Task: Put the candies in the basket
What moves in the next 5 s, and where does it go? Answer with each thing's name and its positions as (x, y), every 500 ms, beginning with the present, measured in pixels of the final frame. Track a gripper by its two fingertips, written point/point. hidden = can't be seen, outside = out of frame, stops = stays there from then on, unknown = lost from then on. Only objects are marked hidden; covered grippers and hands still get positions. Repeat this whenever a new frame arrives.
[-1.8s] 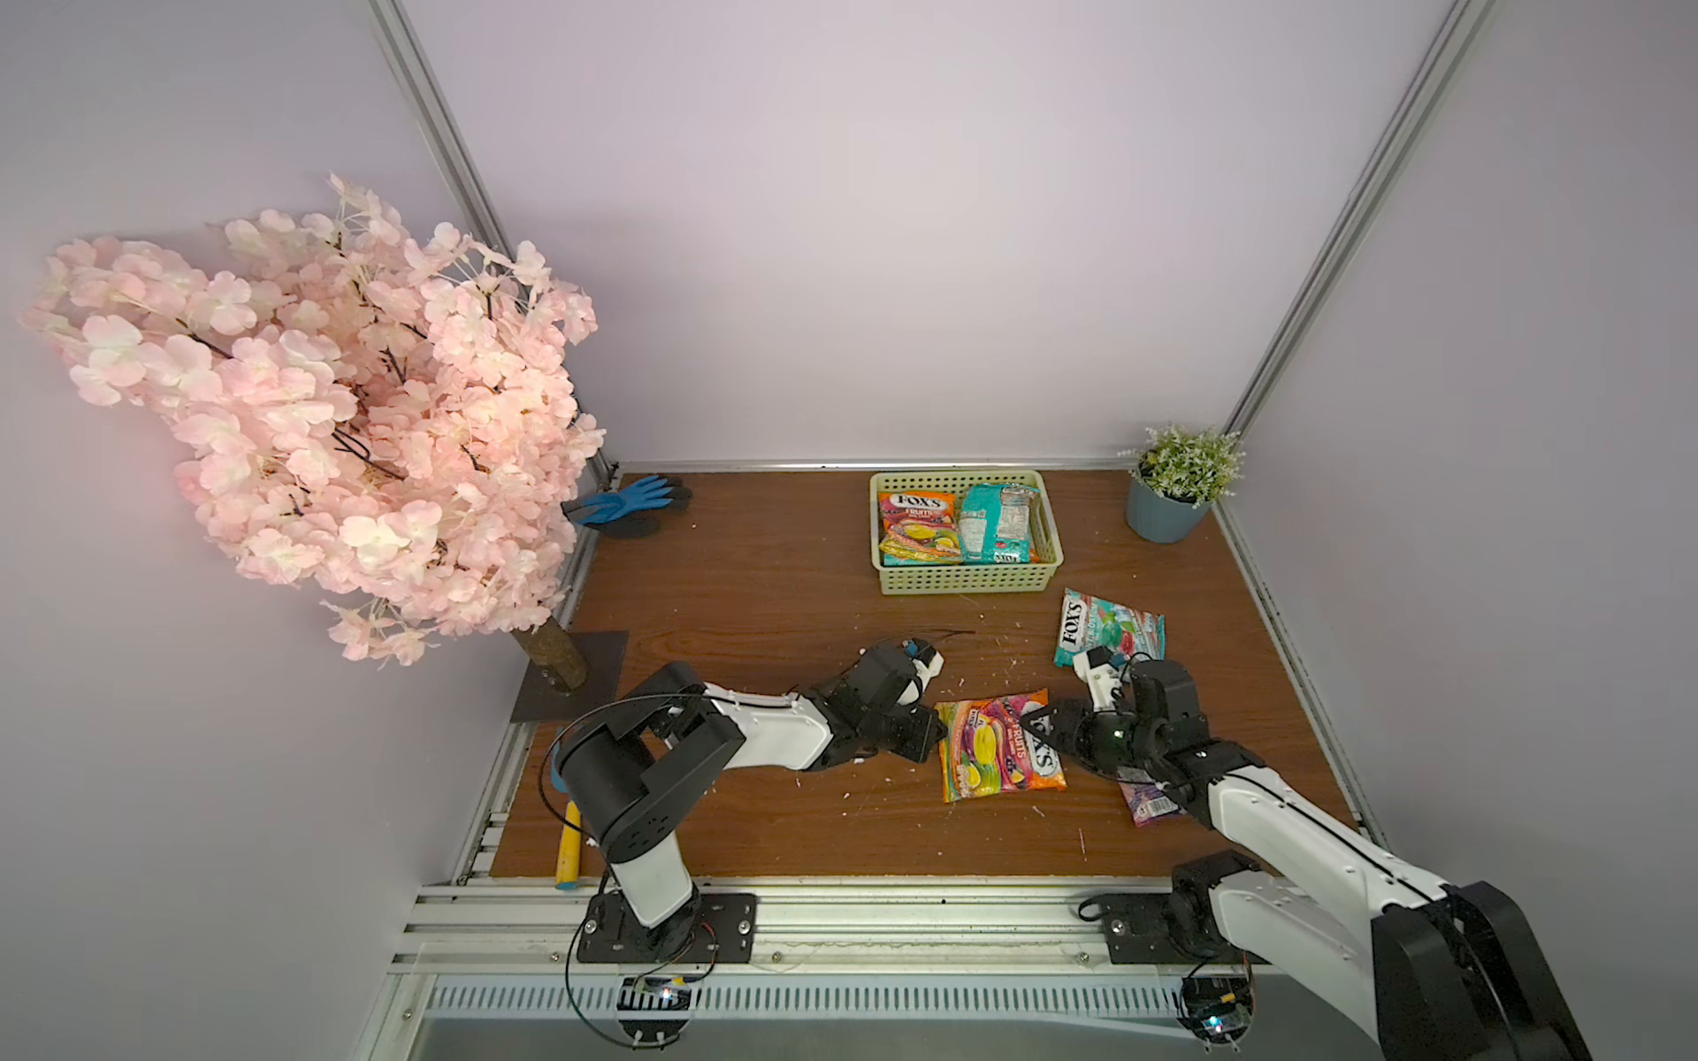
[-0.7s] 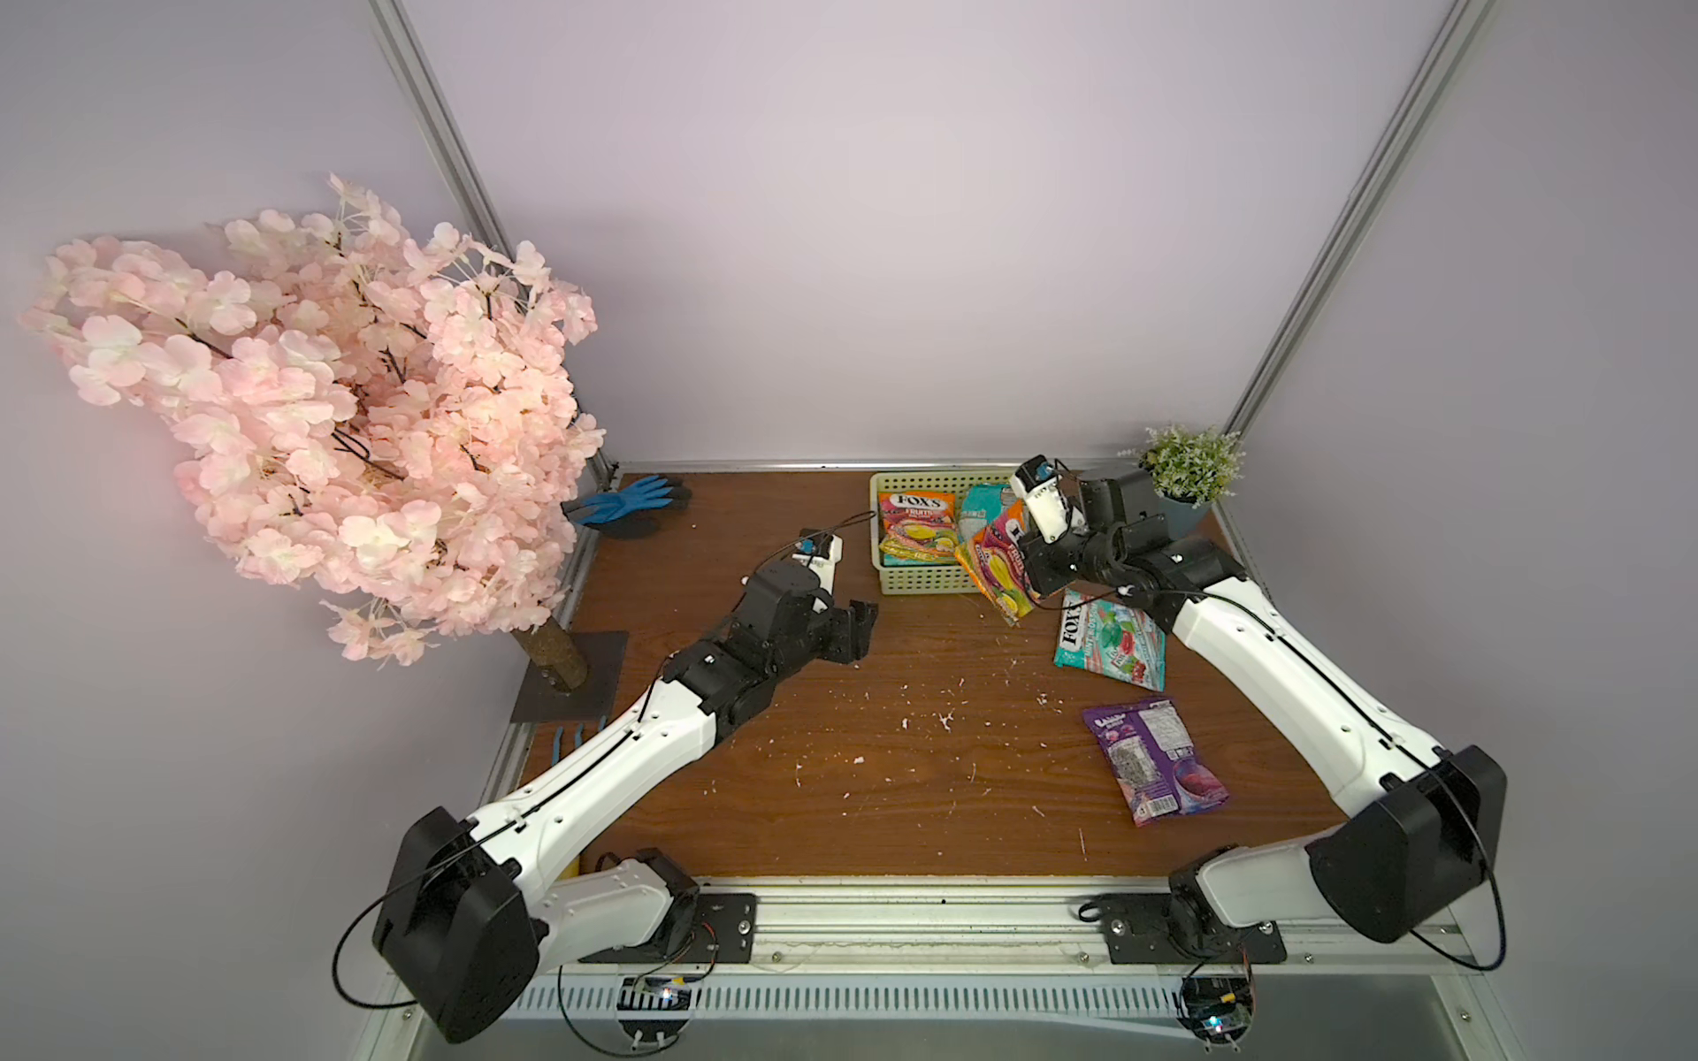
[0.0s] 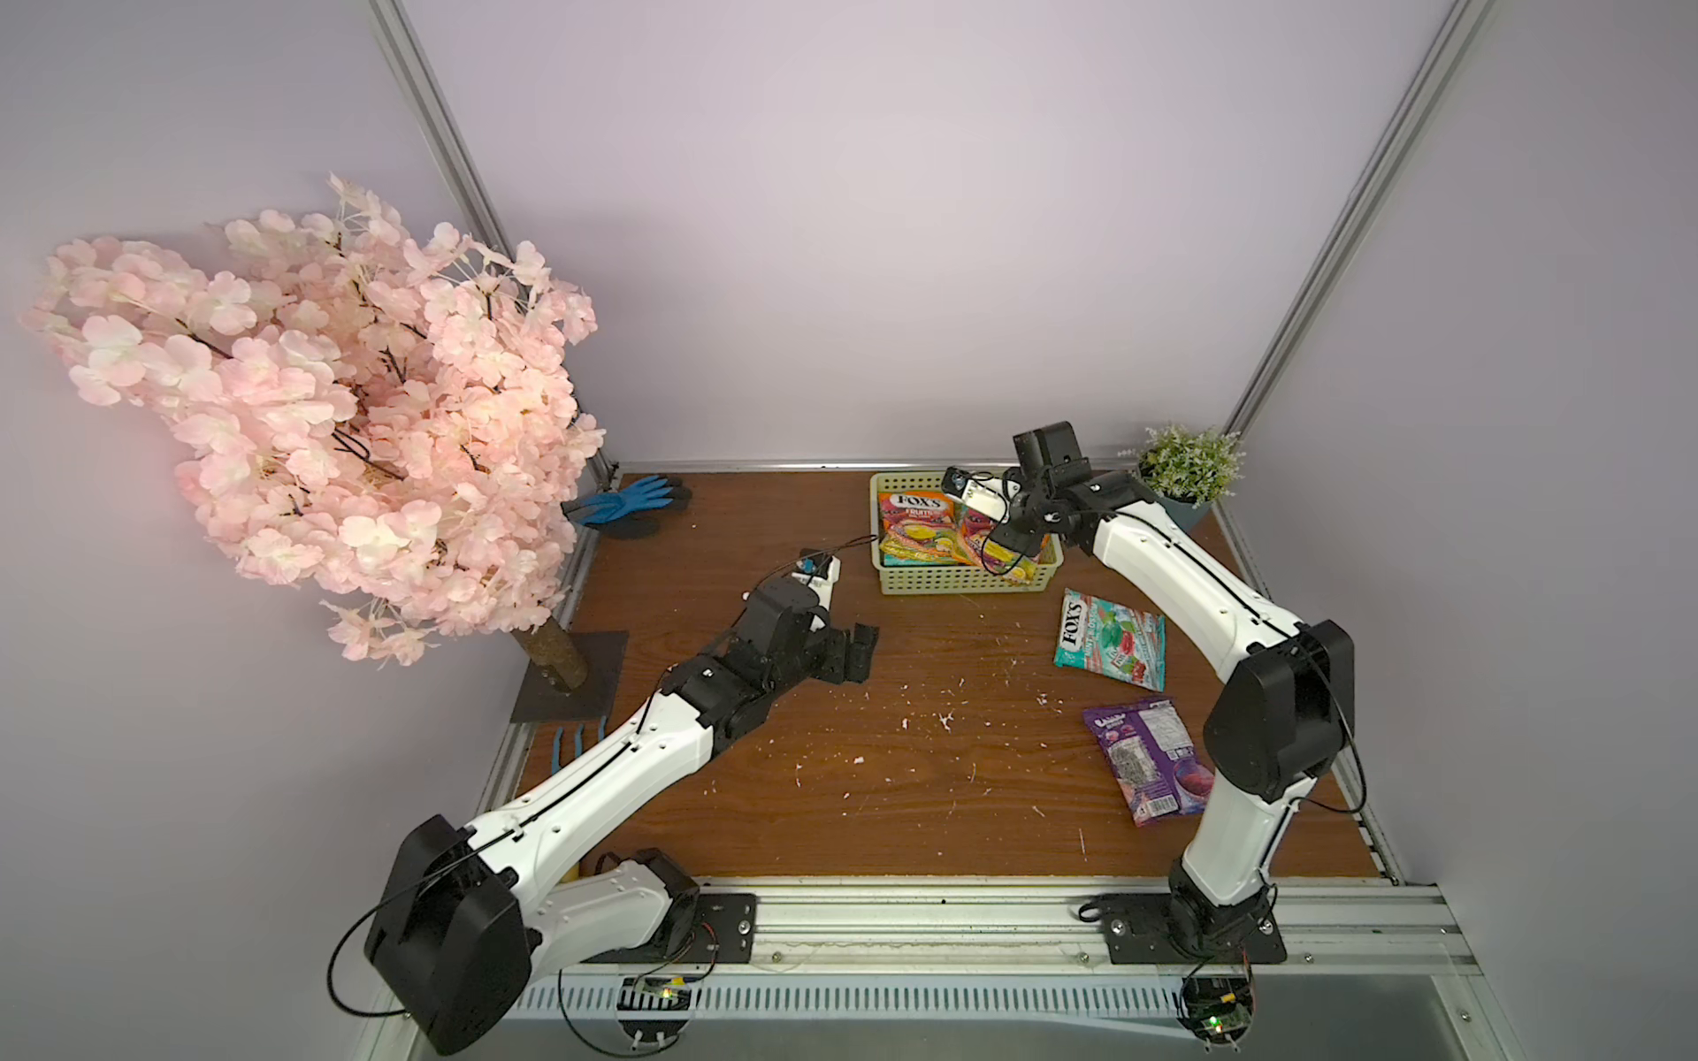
teal candy bag: (1112, 639) (1112, 639) (1112, 639) (1112, 639) (1112, 639) (1112, 639) (1112, 639) (1112, 639) (1105, 646) (1046, 683) (1034, 692)
robot's left gripper: (812, 616)/(874, 631) (810, 616)/(874, 631) (805, 615)/(869, 632) (790, 608)/(856, 623) (790, 608)/(856, 625) (797, 610)/(862, 626) (830, 597)/(889, 607) (908, 621)/(938, 623) (922, 645)/(943, 644) (913, 679)/(938, 675) (956, 691)/(977, 687)
robot's right gripper: (995, 513)/(996, 512) (991, 488)/(991, 487) (986, 492)/(986, 492) (998, 508)/(998, 507) (983, 519)/(981, 490) (968, 501)/(976, 470) (1014, 506)/(1051, 501) (1128, 602)/(1170, 623) (1109, 603)/(1146, 616) (1034, 636)/(1068, 648) (1054, 667)/(1089, 679)

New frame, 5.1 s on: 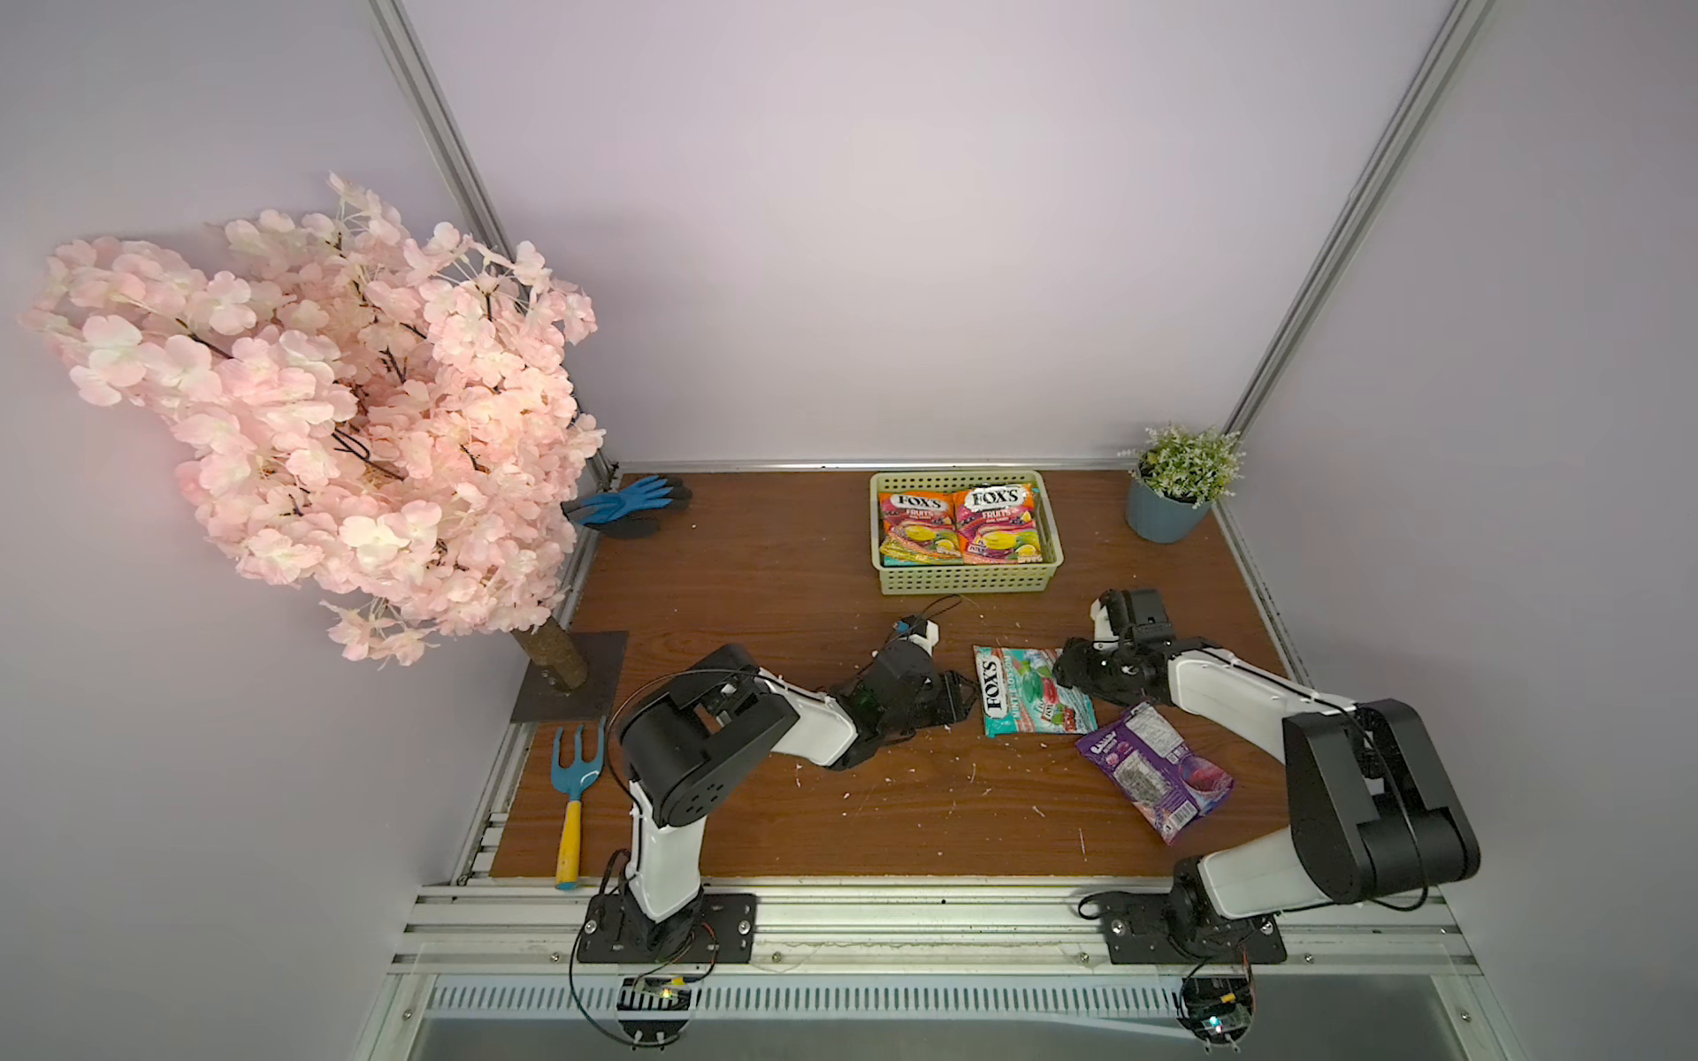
teal candy bag: (1035, 692) (1024, 690) (1027, 690) (1022, 692) (1000, 695) (1002, 695) (981, 634) (943, 545) (929, 543) stops
robot's left gripper: (960, 693)/(980, 689) (973, 686)/(986, 684) (977, 687)/(986, 685) (973, 680)/(974, 680) (950, 685)/(951, 685) (942, 693)/(956, 690) (952, 669)/(953, 669) (931, 510)/(932, 511) (914, 506)/(915, 507) (920, 486)/(921, 487) (921, 480)/(924, 487)
robot's right gripper: (1053, 670)/(1086, 681) (1038, 674)/(1066, 684) (1038, 675)/(1066, 685) (1036, 678)/(1066, 688) (1032, 676)/(1066, 685) (1019, 688)/(1044, 693) (1026, 684)/(1058, 689) (1040, 644)/(1099, 651) stops

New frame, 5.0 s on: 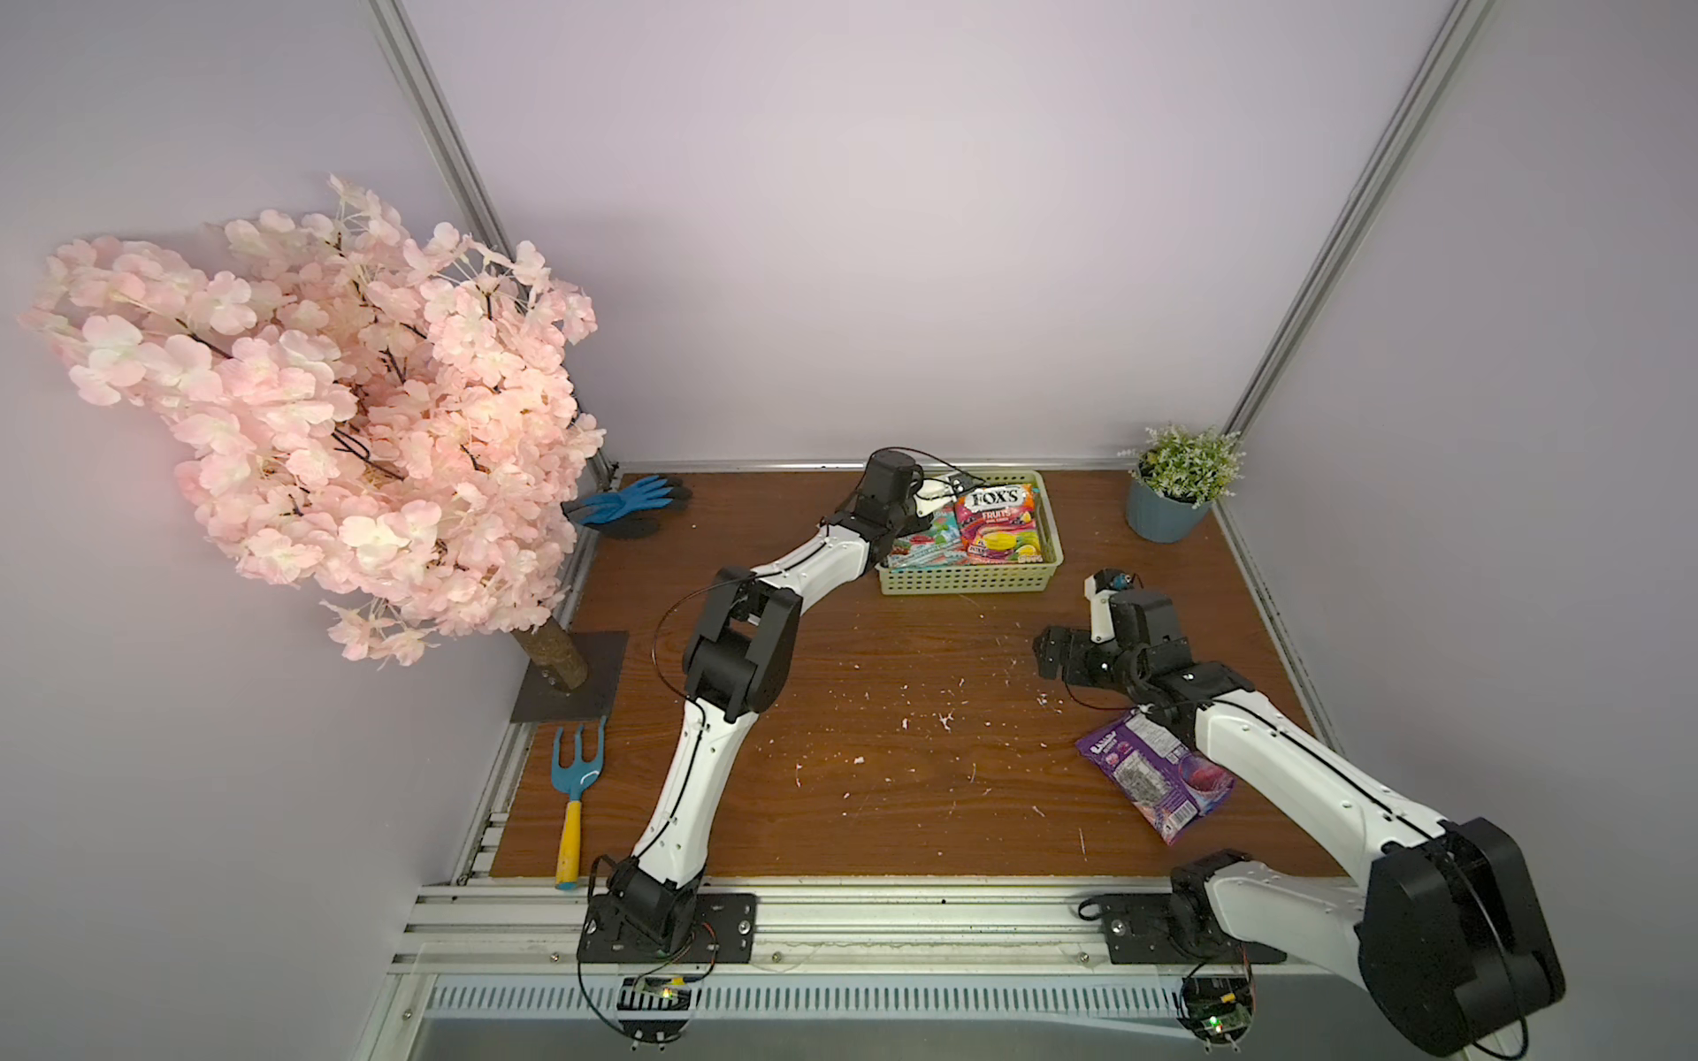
purple candy bag: (1157, 769) (1157, 769) (1157, 769) (1090, 735) (1024, 721) (1024, 718) (1024, 714) (1015, 607) (1001, 521) (995, 464) (992, 517)
robot's left gripper: (921, 480)/(924, 487) (893, 446)/(917, 475) (779, 447)/(853, 461) (837, 588)/(873, 597) (928, 660)/(939, 664) (984, 687)/(988, 689) (978, 698)/(980, 700) (929, 623)/(959, 631) (814, 575)/(873, 576) stops
robot's right gripper: (1033, 644)/(1091, 650) (1059, 641)/(1119, 664) (1149, 702)/(1206, 757) (1061, 702)/(1114, 733) (1048, 682)/(1094, 705) (1058, 722)/(1080, 737) (1061, 710)/(1061, 710) (1051, 592)/(1052, 591) (1023, 480)/(1023, 480) (1007, 439)/(1008, 438) (984, 509)/(984, 509)

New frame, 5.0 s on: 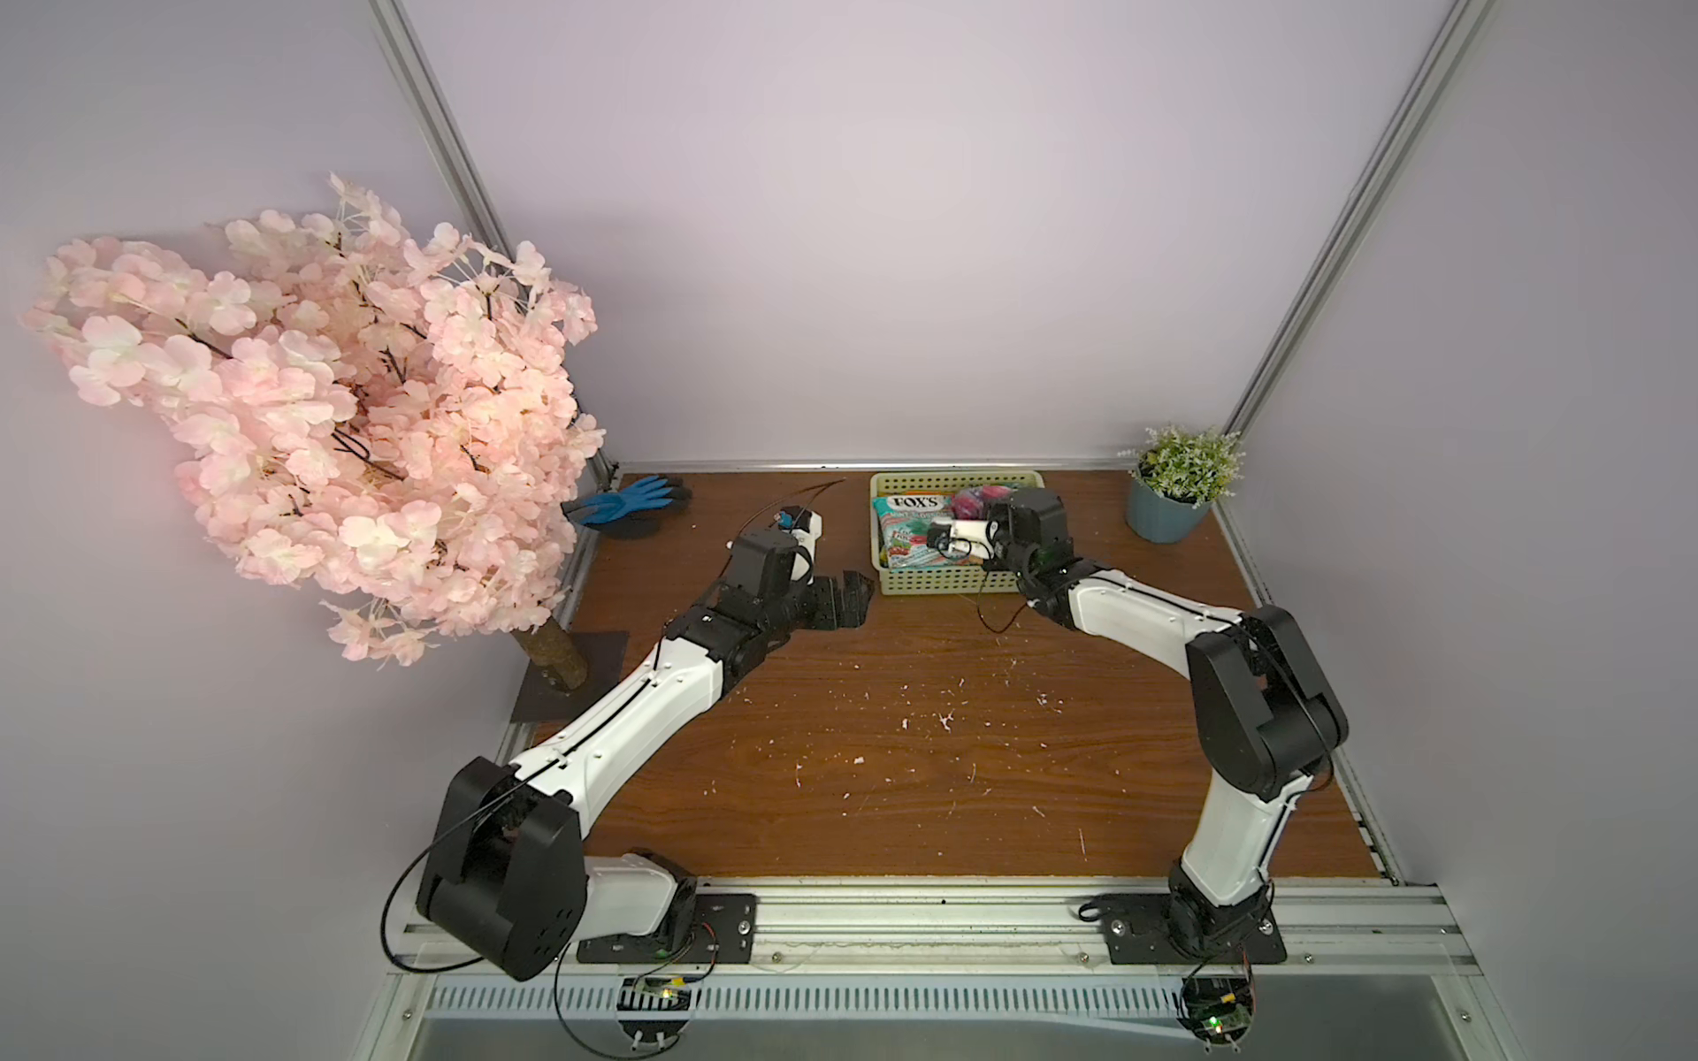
robot's left gripper: (812, 584)/(871, 585) (814, 592)/(872, 593) (811, 592)/(869, 593) (808, 595)/(866, 595) (803, 601)/(862, 602) (773, 565)/(838, 574) (710, 607)/(779, 611) (654, 625)/(720, 616) stops
robot's right gripper: (984, 510)/(984, 509) (988, 556)/(989, 550) (1000, 559)/(1007, 526) (1002, 558)/(1012, 519) (988, 547)/(1000, 511) (1008, 553)/(1055, 505) (1047, 629)/(1110, 614) (1091, 607)/(1157, 605) (1094, 622)/(1156, 618) (1108, 618)/(1173, 620) (1110, 617)/(1175, 620)

